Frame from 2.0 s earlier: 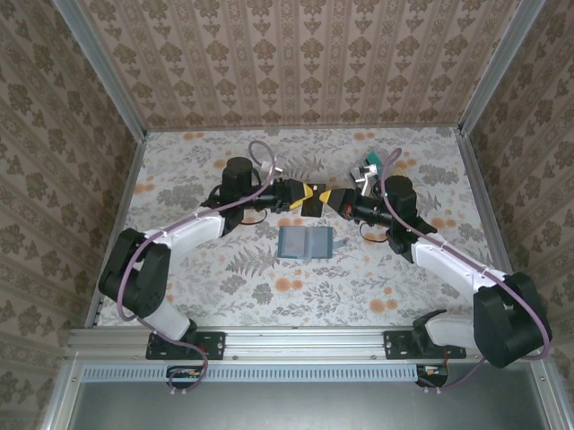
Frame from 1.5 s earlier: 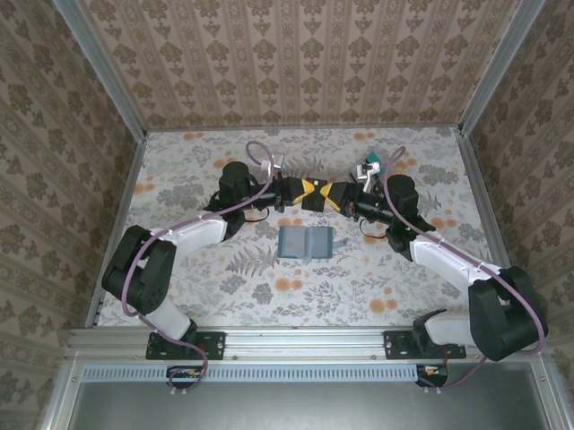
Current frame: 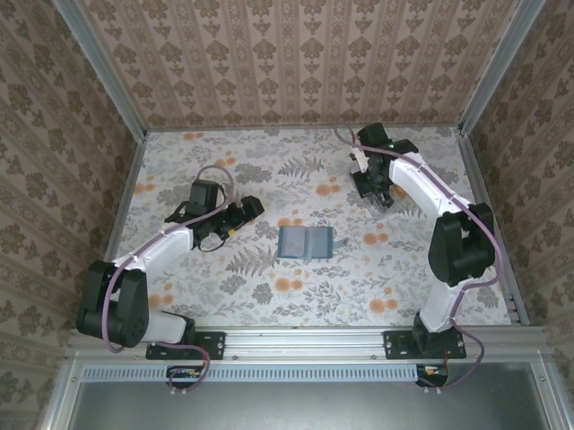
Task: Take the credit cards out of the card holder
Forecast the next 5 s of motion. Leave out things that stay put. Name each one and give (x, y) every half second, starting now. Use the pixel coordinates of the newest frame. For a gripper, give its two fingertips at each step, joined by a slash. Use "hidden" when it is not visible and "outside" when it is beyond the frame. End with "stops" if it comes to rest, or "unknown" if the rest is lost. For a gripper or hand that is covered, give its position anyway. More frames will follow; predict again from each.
robot's left gripper: (240, 225)/(261, 210) (241, 227)/(262, 212) (244, 229)/(264, 214) (245, 230)/(265, 216) (241, 232)/(263, 219) (235, 233)/(257, 220) (234, 234)/(257, 221) (244, 233)/(266, 220) (270, 236)/(283, 231) (282, 242)/(291, 237) (288, 245)/(296, 241)
robot's right gripper: (368, 188)/(368, 188) (385, 189)/(385, 189) (383, 186)/(384, 186) (381, 189)/(388, 186) (363, 187)/(381, 184) (298, 233)/(318, 231) (297, 245)/(313, 244) (304, 247)/(316, 248) stops

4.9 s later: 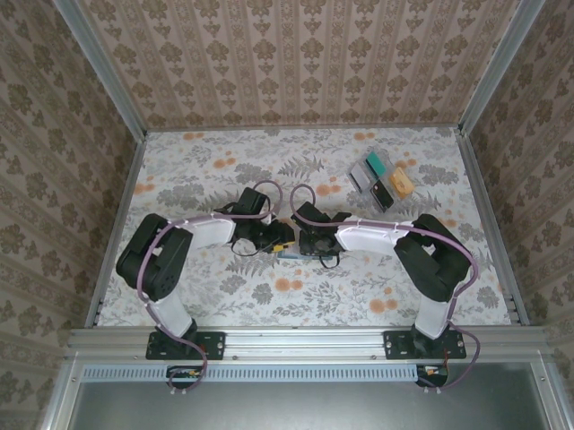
robot's left gripper: (287, 246)/(294, 242) (290, 245)/(297, 241) (294, 241)/(300, 238) (312, 236)/(321, 231) (303, 232)/(314, 227) (278, 232)/(286, 228) (280, 236)/(286, 233) (283, 238)/(287, 236) stops
robot's right gripper: (307, 247)/(316, 247) (308, 247)/(316, 248) (307, 241)/(318, 243) (324, 228)/(341, 232) (327, 230)/(344, 234) (305, 232)/(315, 235) (304, 234)/(310, 236) stops

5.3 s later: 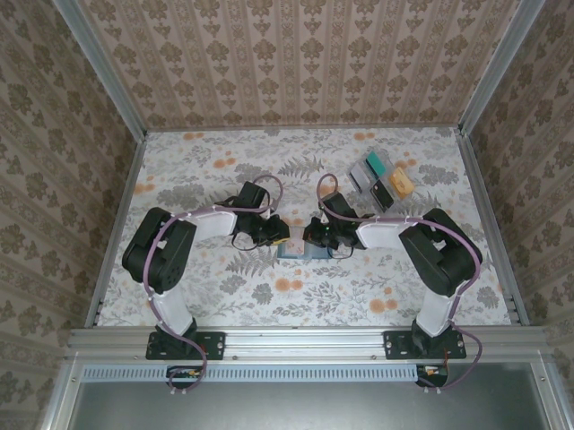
pink credit card: (294, 241) (296, 242) (296, 242) (297, 242) (297, 242) (299, 241) (301, 241) (302, 241) (303, 241) stops
robot's right gripper: (304, 238)/(305, 238) (309, 239)/(309, 239) (304, 239)/(308, 241) (302, 242)/(306, 243) (304, 241)/(305, 242) (308, 241)/(309, 241) (310, 241)/(310, 241) (311, 241)/(312, 241) (306, 240)/(310, 241) (316, 239)/(316, 239) (317, 238)/(318, 239)

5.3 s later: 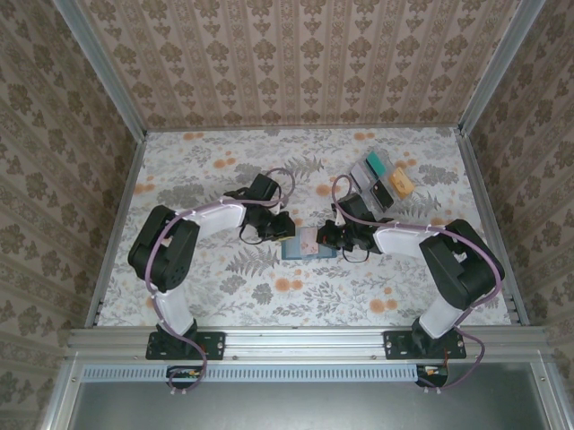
pink credit card: (309, 240) (314, 235) (320, 230) (339, 216) (354, 180) hidden hidden (361, 179) stops
robot's left gripper: (290, 237)/(293, 236) (295, 240)/(297, 240) (294, 240)/(297, 240) (280, 226)/(295, 222) (233, 231)/(261, 223) (219, 227)/(247, 220) (221, 231)/(249, 224) (222, 232)/(250, 225) (223, 234)/(251, 227) (223, 235)/(251, 227) (217, 236)/(245, 227)
robot's right gripper: (318, 239)/(318, 239) (311, 236)/(314, 238) (312, 236)/(313, 237) (341, 216)/(342, 216) (358, 172)/(359, 172) (361, 152)/(362, 152) (359, 169)/(359, 169) (360, 173)/(361, 173) (361, 176)/(363, 175) (359, 171)/(367, 168) (318, 209)/(336, 203)

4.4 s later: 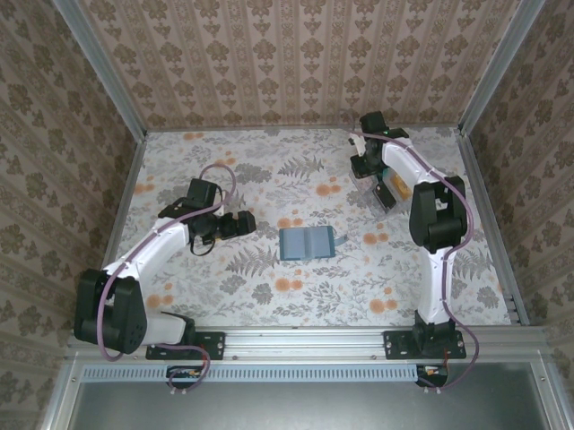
robot's left gripper: (223, 235)/(251, 227) (220, 236)/(248, 228) (214, 238)/(241, 228) (232, 235)/(255, 222) (261, 239)/(275, 230) (283, 238)/(291, 233) (286, 240)/(294, 236) stops
robot's right gripper: (359, 172)/(367, 170) (330, 196)/(347, 191) (300, 238)/(317, 234) (301, 245)/(315, 243) (306, 244)/(316, 243) stops

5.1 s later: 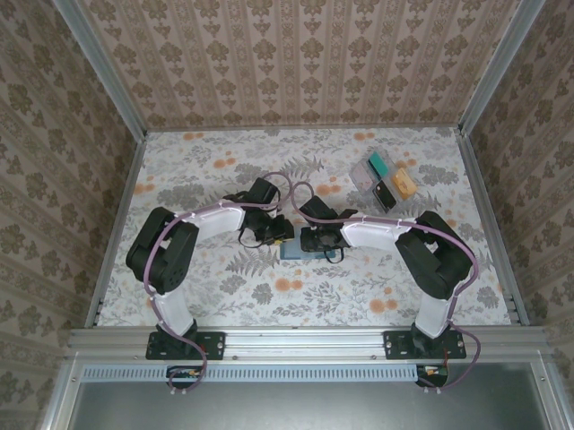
blue card holder: (307, 243) (309, 243) (297, 239) stops
robot's left gripper: (285, 240)/(291, 238) (290, 239)/(292, 239) (282, 233)/(282, 233) (288, 236)/(294, 234) (292, 236)/(300, 234) (293, 231)/(303, 227) (285, 235)/(292, 231) (286, 238)/(293, 234) (287, 238)/(293, 235) (290, 239)/(293, 237) (289, 237)/(289, 237)
robot's right gripper: (307, 243)/(315, 243) (308, 243)/(317, 243) (304, 236)/(317, 237) (308, 238)/(320, 239) (311, 235)/(323, 237) (313, 234)/(325, 236) (305, 232)/(314, 233) (303, 236)/(312, 237) (301, 240)/(310, 241) stops

